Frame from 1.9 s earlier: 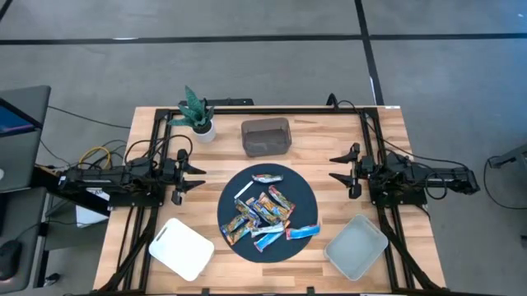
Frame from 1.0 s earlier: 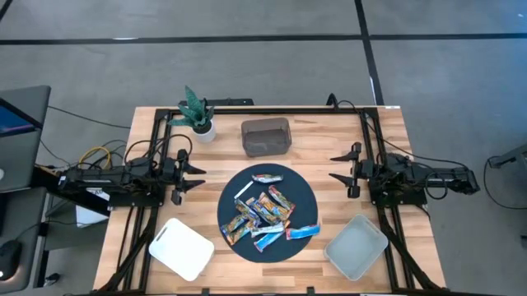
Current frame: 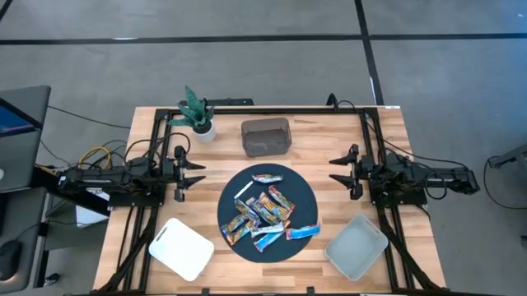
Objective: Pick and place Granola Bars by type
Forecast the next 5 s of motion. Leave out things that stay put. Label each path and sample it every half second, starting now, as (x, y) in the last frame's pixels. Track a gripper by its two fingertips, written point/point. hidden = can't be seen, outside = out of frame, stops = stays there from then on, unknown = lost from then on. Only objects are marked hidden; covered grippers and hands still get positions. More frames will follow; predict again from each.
robot's left gripper: (206, 168)/(206, 176) (206, 170)/(206, 178) (205, 169)/(205, 178) (199, 163)/(199, 172) (212, 176)/(210, 185) (237, 181)/(236, 190) stops
robot's right gripper: (329, 175)/(329, 163) (336, 174)/(335, 160) (331, 170)/(330, 156) (304, 167)/(305, 154) (289, 198)/(286, 185) (299, 226)/(297, 213) (300, 233)/(299, 220) (298, 240)/(297, 227) (303, 239)/(304, 227) (303, 234)/(303, 230) (304, 225)/(304, 224)

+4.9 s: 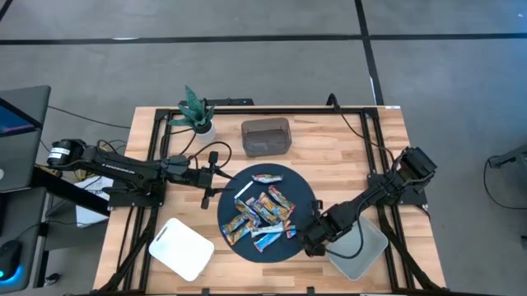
blue granola bar: (301, 229) (296, 214) (286, 184) (272, 145) (270, 138) stops
robot's left gripper: (237, 180)/(236, 188) (237, 177)/(236, 186) (237, 175)/(236, 184) (237, 173)/(236, 182) (236, 172)/(236, 181) (235, 176)/(234, 184) (236, 199)/(233, 207) (253, 210)/(249, 217) (249, 209)/(245, 216) (249, 211)/(245, 217) (248, 208)/(246, 212)
robot's right gripper: (304, 229)/(304, 228) (301, 212)/(301, 211) (293, 183)/(293, 182) (273, 141)/(273, 140) (273, 133)/(276, 126) (269, 182)/(269, 170) (279, 213)/(277, 202) (294, 223)/(293, 214) (297, 229)/(297, 219) stops

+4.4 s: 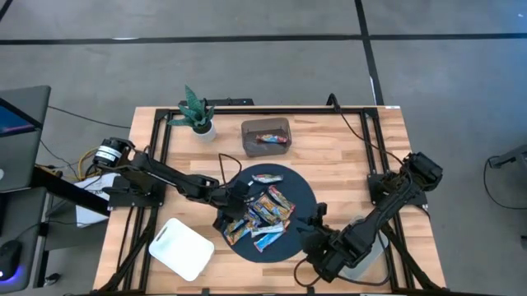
navy and yellow granola bar: (247, 212) (240, 215) (233, 219) (226, 222) (208, 237) (191, 252) (187, 260) stops
robot's left gripper: (248, 210)/(244, 217) (248, 208)/(246, 213) (247, 208)/(246, 209) (214, 221)/(213, 222) (192, 241)/(192, 243) (183, 248)/(183, 253) (190, 236)/(191, 247) stops
robot's right gripper: (297, 228)/(297, 219) (298, 226)/(299, 218) (298, 225)/(299, 218) (298, 222)/(299, 215) (294, 208)/(295, 201) (282, 218)/(281, 210) (266, 232)/(264, 224) (263, 236)/(261, 228) (264, 233)/(262, 225) (266, 229)/(265, 226) (267, 229)/(267, 227)

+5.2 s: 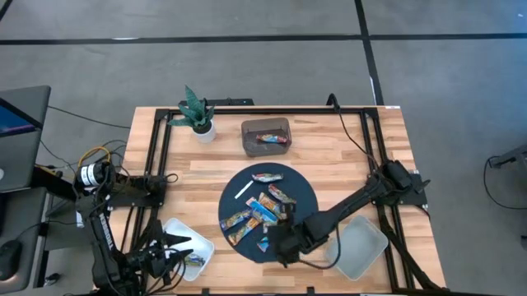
white and blue granola bar: (276, 229) (303, 238) (330, 248) hidden hidden (347, 255) stops
navy and yellow granola bar: (263, 218) (263, 218) (263, 218) (263, 218) (263, 218) (263, 218) (263, 218) (263, 218) (262, 216) (252, 214) (213, 227)
robot's left gripper: (191, 238)/(193, 248) (194, 231)/(197, 241) (201, 221)/(205, 230) (203, 218)/(207, 227) (218, 216)/(219, 224) (253, 223)/(248, 232) (266, 218)/(260, 227) (267, 217)/(262, 225) (265, 216)/(263, 219) (261, 213)/(261, 214) (207, 233)/(206, 234)
robot's right gripper: (277, 231)/(277, 230) (319, 239)/(319, 238) (350, 255)/(351, 254) (339, 247)/(344, 241) (303, 231)/(308, 224) (298, 228)/(302, 221) (302, 237)/(306, 229) stops

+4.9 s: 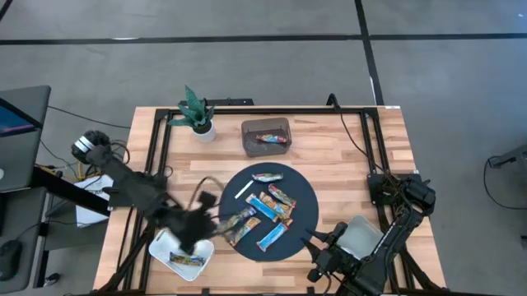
navy and yellow granola bar: (216, 226) (204, 231) (192, 236) (183, 239) stops
robot's left gripper: (217, 227)/(216, 228) (184, 245)/(183, 247) (179, 244)/(177, 252) (188, 236)/(186, 247) (200, 219)/(202, 229) (199, 205)/(203, 213) (201, 189)/(206, 197) (204, 179)/(209, 186) (205, 173)/(211, 180) stops
robot's right gripper: (302, 237)/(306, 229) (296, 230)/(300, 223) (284, 238)/(287, 230) (280, 230)/(283, 222) (271, 217)/(274, 210) (276, 219)/(278, 212) (286, 209)/(288, 202) (290, 216)/(292, 209) (286, 215)/(288, 208) (276, 216)/(277, 210) (276, 213)/(278, 207)

